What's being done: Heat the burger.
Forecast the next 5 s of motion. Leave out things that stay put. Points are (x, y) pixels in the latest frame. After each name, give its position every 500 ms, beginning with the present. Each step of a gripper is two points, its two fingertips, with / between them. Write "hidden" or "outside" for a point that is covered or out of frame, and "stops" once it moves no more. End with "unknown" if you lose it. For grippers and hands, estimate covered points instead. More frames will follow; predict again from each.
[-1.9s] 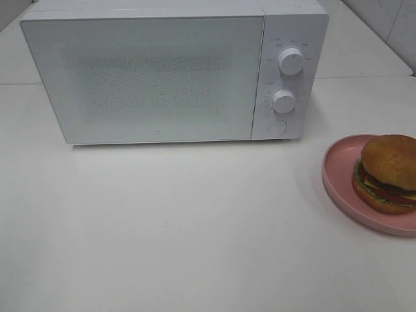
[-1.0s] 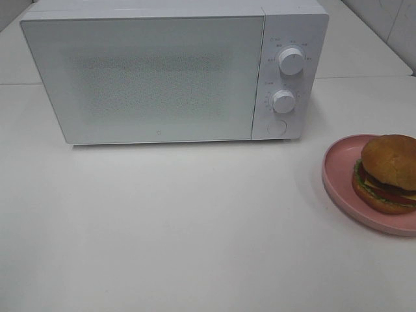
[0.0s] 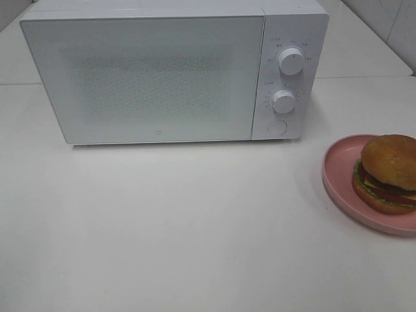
black robot gripper: outside outside outside outside outside outside outside outside (309, 88)/(309, 82) (266, 106)/(266, 100) (246, 121)/(248, 115)

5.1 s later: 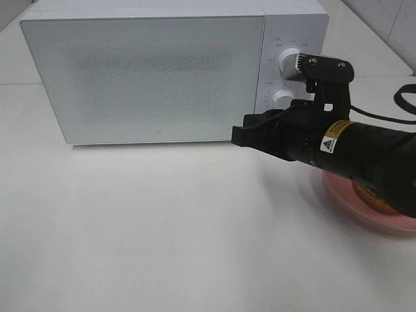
black robot gripper: (244, 123)/(246, 118) (238, 129)/(237, 125) (246, 131)/(244, 127) (262, 130)/(261, 126) (265, 138)/(263, 135) (269, 134)/(268, 130) (274, 129)/(273, 125) (276, 129)/(274, 125) (274, 132)/(273, 128) stops

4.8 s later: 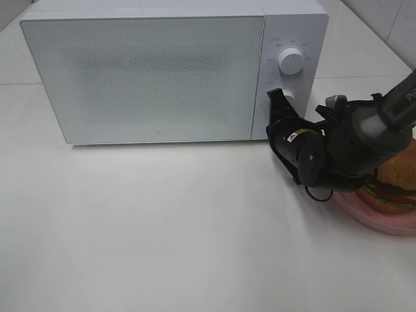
white microwave door: (151, 81) (148, 93) (122, 125) (102, 139) (95, 143) stops
black robot gripper: (272, 130)/(270, 126) (272, 130)/(270, 126) (272, 129)/(270, 125) (262, 124)/(260, 120) (244, 123)/(243, 119) (230, 129)/(230, 124) (236, 139)/(238, 132) (259, 147)/(267, 134) (284, 162)/(308, 141) (274, 177)/(320, 154) (281, 194)/(331, 172)

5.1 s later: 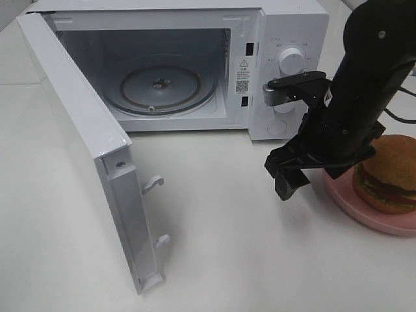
pink plate: (386, 185) (391, 184) (394, 183) (394, 183) (394, 183) (394, 183) (391, 180) (385, 177) (369, 177) (353, 177) (336, 175)
burger: (389, 174) (393, 172) (396, 171) (396, 171) (396, 171) (396, 171) (393, 168) (389, 165) (378, 165) (364, 164) (346, 162)
black robot gripper: (284, 198)/(334, 176) (294, 208)/(339, 183) (301, 213)/(343, 187) (303, 204)/(346, 178) (315, 203)/(358, 179) (307, 212)/(350, 190) (331, 205)/(346, 193) (336, 204)/(344, 195) (331, 208)/(337, 200) (324, 210)/(329, 202) (313, 208)/(317, 200)

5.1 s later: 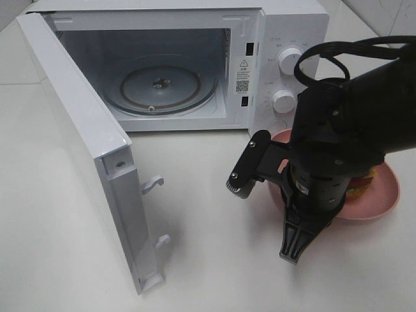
pink plate: (333, 174) (291, 186) (259, 177) (254, 177) (236, 172) (203, 160) (190, 143) (175, 126) (158, 112) (155, 103) (158, 97)
burger: (342, 162) (290, 170) (261, 160) (255, 160) (237, 155) (204, 141) (194, 124) (182, 107) (163, 93) (164, 85) (174, 80)
black robot gripper: (311, 207)/(315, 200) (287, 225)/(288, 216) (272, 219)/(272, 210) (280, 216)/(279, 207) (273, 210)/(271, 201) (245, 197)/(243, 189) (233, 179)/(231, 171) (219, 161)/(217, 153) (204, 146)/(203, 138) (203, 137)/(202, 129) (206, 133)/(206, 125)

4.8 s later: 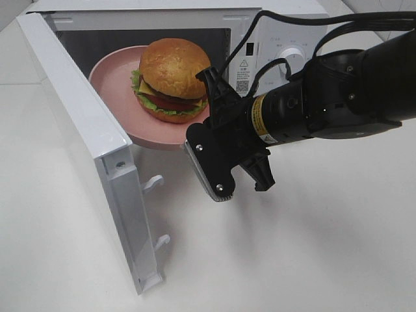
pink plate: (157, 97) (160, 96) (162, 96) (164, 100) (166, 99) (167, 93) (167, 86) (169, 93) (168, 94) (162, 86) (154, 88)
burger: (172, 81) (176, 80) (179, 81) (179, 86) (180, 86) (181, 79) (183, 73) (197, 86) (197, 83) (191, 73) (181, 78)
black robot gripper: (206, 133)/(205, 125) (206, 133)/(206, 125) (207, 133)/(207, 125) (206, 135)/(206, 128) (204, 134)/(204, 127) (199, 127)/(200, 119) (194, 120)/(195, 112) (196, 128)/(197, 121) (197, 126)/(198, 119) (189, 116)/(190, 109) (181, 118)/(182, 110)

